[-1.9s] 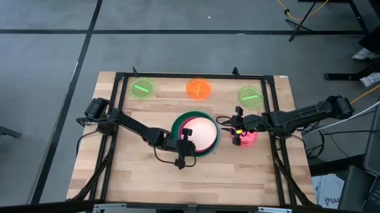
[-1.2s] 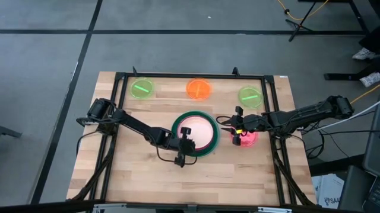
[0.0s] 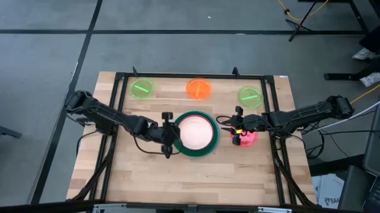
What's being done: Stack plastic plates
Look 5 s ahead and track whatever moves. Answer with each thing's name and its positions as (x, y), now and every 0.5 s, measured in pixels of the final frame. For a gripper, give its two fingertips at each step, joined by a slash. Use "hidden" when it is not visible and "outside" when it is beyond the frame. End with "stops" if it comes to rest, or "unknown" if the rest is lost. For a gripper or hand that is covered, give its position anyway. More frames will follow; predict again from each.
translucent green plate: (142, 88) (142, 88) (142, 88) (142, 88) (142, 88) (142, 88) (142, 87) (141, 87) (142, 88) (148, 91) (159, 97)
robot's left gripper: (179, 129)/(179, 133) (174, 118)/(174, 122) (164, 114)/(164, 117) (155, 108)/(156, 111) (146, 99)/(148, 101) (146, 98)/(147, 101) (144, 96)/(145, 99) (143, 95)/(145, 97) (145, 97)/(145, 97) (149, 100)/(149, 101) (160, 107)/(160, 107)

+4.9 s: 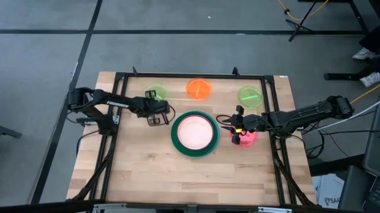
translucent green plate: (156, 95) (172, 106) (184, 116) (192, 127) (195, 132) stops
robot's left gripper: (157, 105)/(157, 105) (169, 117)/(169, 117) (179, 128)/(179, 128) (185, 139)/(185, 139) (189, 145)/(189, 145) (189, 142)/(189, 144) (190, 142)/(189, 146) (190, 117)/(191, 120) (188, 101)/(189, 104) (183, 89)/(185, 91) (180, 86)/(182, 87)

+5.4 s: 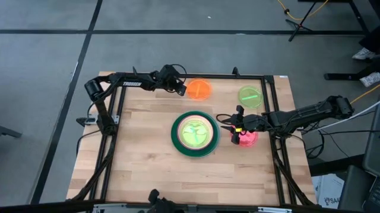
robot's left gripper: (182, 86)/(184, 87) (183, 83)/(185, 84) (182, 84)/(186, 85) (183, 84)/(187, 85) (186, 87)/(191, 88) (187, 87)/(191, 89) (188, 88)/(189, 88) (187, 87)/(187, 87) (189, 83)/(189, 83) (191, 79)/(191, 79) (184, 79)/(184, 79)

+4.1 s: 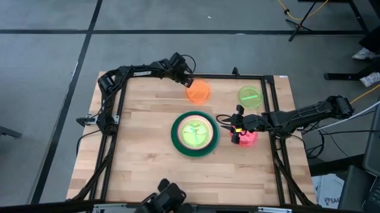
translucent orange plate: (198, 91) (195, 92) (192, 94) (189, 95) (190, 95) (190, 95) (189, 95) (187, 93) (188, 89) (192, 104) (194, 123)
robot's left gripper: (189, 81)/(189, 81) (191, 78)/(191, 78) (181, 80)/(182, 80) (178, 90)/(180, 92) (177, 90)/(180, 92) (179, 93)/(181, 95) (179, 92)/(179, 92) (179, 86)/(179, 87) (179, 80)/(179, 80) (184, 93)/(184, 93) (187, 111)/(187, 111)

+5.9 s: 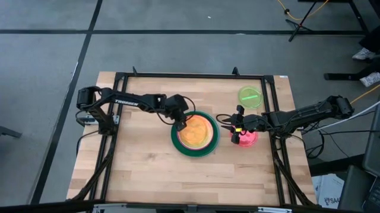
translucent green plate: (250, 97) (250, 97) (250, 97) (250, 97) (250, 97) (249, 97) (249, 97) (245, 96) (240, 96) (234, 96) (223, 103)
robot's left gripper: (186, 118)/(186, 118) (187, 121)/(187, 121) (186, 115)/(187, 118) (194, 128)/(194, 132) (197, 143)/(197, 147) stops
robot's right gripper: (221, 126)/(222, 121) (221, 126)/(222, 121) (221, 126)/(222, 121) (225, 122)/(226, 118) (229, 114)/(231, 110) (235, 104)/(238, 101) (235, 102)/(238, 100) (237, 102)/(240, 99) (240, 100)/(240, 100) (234, 102)/(234, 102) (222, 112)/(222, 112)

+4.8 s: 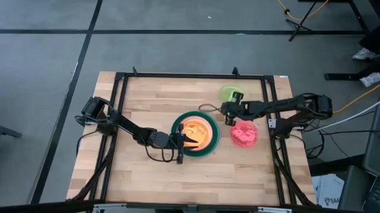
translucent green plate: (231, 96) (214, 110) (202, 125) (196, 133) stops
robot's right gripper: (228, 106)/(228, 106) (217, 121)/(217, 121) (211, 136)/(211, 136) (206, 143)/(206, 143) (203, 146)/(203, 146) (203, 146)/(202, 145) (208, 146)/(206, 141) (228, 145)/(228, 139) (231, 143)/(232, 138) (230, 143)/(232, 138) (228, 142)/(229, 137)

